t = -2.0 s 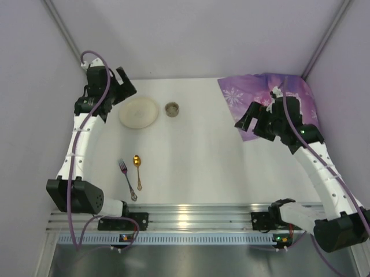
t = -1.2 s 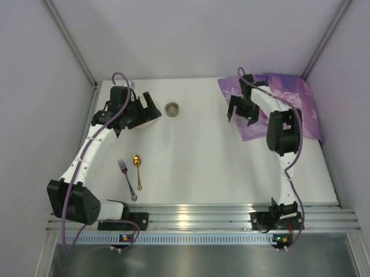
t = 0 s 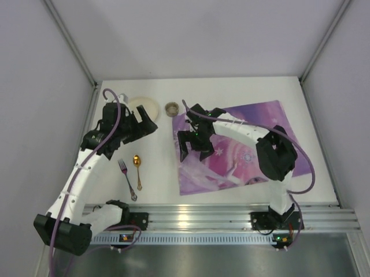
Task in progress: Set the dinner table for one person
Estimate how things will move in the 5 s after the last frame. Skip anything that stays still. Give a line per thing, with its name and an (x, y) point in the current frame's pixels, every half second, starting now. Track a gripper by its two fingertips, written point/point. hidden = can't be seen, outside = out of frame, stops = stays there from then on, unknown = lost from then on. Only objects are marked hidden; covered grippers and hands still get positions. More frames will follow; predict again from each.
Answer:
purple Elsa placemat: (235, 147) (230, 154) (228, 153) (217, 153) (210, 153) stops
robot's left gripper: (139, 134)/(157, 127) (169, 152)/(188, 150) (178, 158)/(196, 157) (162, 150)/(180, 150) (151, 142)/(170, 141) (151, 106)/(168, 101) (146, 111)/(161, 106) (141, 113)/(155, 108) (144, 113)/(158, 110) (152, 111)/(166, 109) (150, 112)/(162, 112)
robot's right gripper: (182, 160)/(200, 159) (216, 141)/(234, 143) (233, 151)/(252, 155) (239, 155)/(258, 159) (240, 155)/(259, 160) (242, 155)/(261, 160) (245, 157)/(266, 162) (245, 158)/(265, 164) stops

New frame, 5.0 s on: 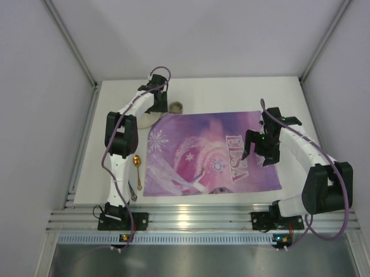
cream plate: (142, 112) (128, 112) (119, 109) (184, 112) (204, 147) (202, 156) stops
small brown cup: (176, 109) (176, 109) (176, 109) hidden (176, 109) (176, 109) (176, 109) (176, 109) (176, 108) (175, 106) (180, 97)
robot's left gripper: (150, 113)/(162, 113) (147, 111)/(148, 111) (138, 104)/(138, 104) (197, 111)/(197, 111) (225, 151)/(225, 151) (216, 163)/(228, 168) (191, 118)/(209, 117) (163, 99)/(176, 94) (168, 106)/(174, 104) (169, 109)/(170, 109) (174, 97)/(175, 96)
robot's right gripper: (243, 159)/(263, 164) (243, 158)/(263, 163) (242, 156)/(262, 162) (244, 152)/(264, 157) (254, 159)/(275, 166) (256, 169)/(277, 176) (254, 170)/(276, 176) (254, 164)/(276, 170) (253, 161)/(275, 168) (252, 160)/(273, 167) (238, 127)/(257, 134)

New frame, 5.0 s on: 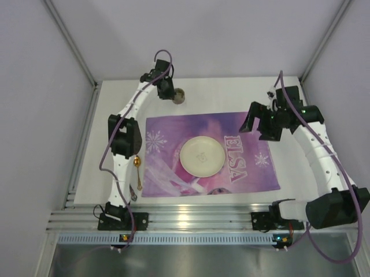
small brown cup: (178, 96) (218, 118) (226, 126) (231, 128) (238, 128) (238, 124) stops
gold spoon: (138, 171) (138, 171) (138, 171) (138, 171) (138, 171) (138, 171) (138, 171) (138, 171) (138, 171) (137, 164) (159, 141)
robot's left gripper: (173, 98)/(173, 98) (215, 115)/(216, 115) (218, 124)/(219, 124) (217, 123)/(228, 125) (195, 109)/(212, 109) (151, 134)/(167, 130) (134, 154)/(148, 147) (132, 168)/(142, 163) (134, 169)/(140, 167) (136, 163)/(137, 163) (125, 135)/(125, 135)
robot's right gripper: (240, 131)/(259, 138) (222, 114)/(238, 119) (230, 127)/(237, 129) (238, 133)/(238, 133) (244, 136)/(244, 136) (242, 126)/(243, 127) (235, 126)/(248, 129) (239, 125)/(253, 129) (244, 144)/(258, 146) (247, 147)/(261, 149) (242, 149)/(260, 152)

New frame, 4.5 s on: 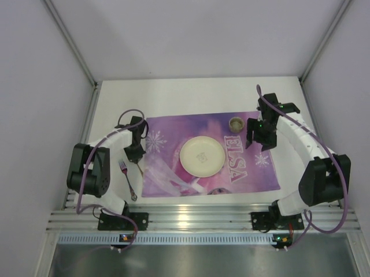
gold spoon: (137, 164) (161, 140) (189, 125) (235, 154) (238, 160) stops
iridescent purple fork: (128, 179) (128, 179) (128, 179) (128, 179) (128, 179) (128, 179) (128, 179) (128, 179) (128, 178) (131, 170) (141, 142)
robot's left gripper: (136, 162)/(136, 162) (126, 131)/(126, 131) (197, 116)/(198, 116) (237, 149)/(237, 149) (235, 155)/(240, 155) (223, 142)/(234, 141) (129, 170)/(137, 163) (124, 175)/(130, 170) (124, 176)/(127, 173) (125, 170)/(125, 170) (142, 133)/(142, 133)
robot's right gripper: (247, 147)/(261, 150) (242, 149)/(260, 152) (243, 147)/(264, 151) (253, 153)/(275, 159) (258, 166)/(280, 171) (257, 168)/(279, 173) (253, 168)/(274, 173) (251, 167)/(272, 172) (251, 167)/(272, 172) (252, 167)/(273, 173) (251, 164)/(272, 170)

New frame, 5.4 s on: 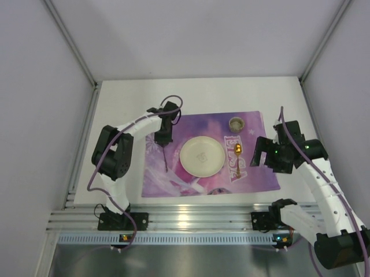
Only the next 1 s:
iridescent purple fork: (164, 152) (169, 154) (171, 155)
robot's left gripper: (164, 146)/(164, 146) (167, 148)/(171, 150) (163, 144)/(173, 147)

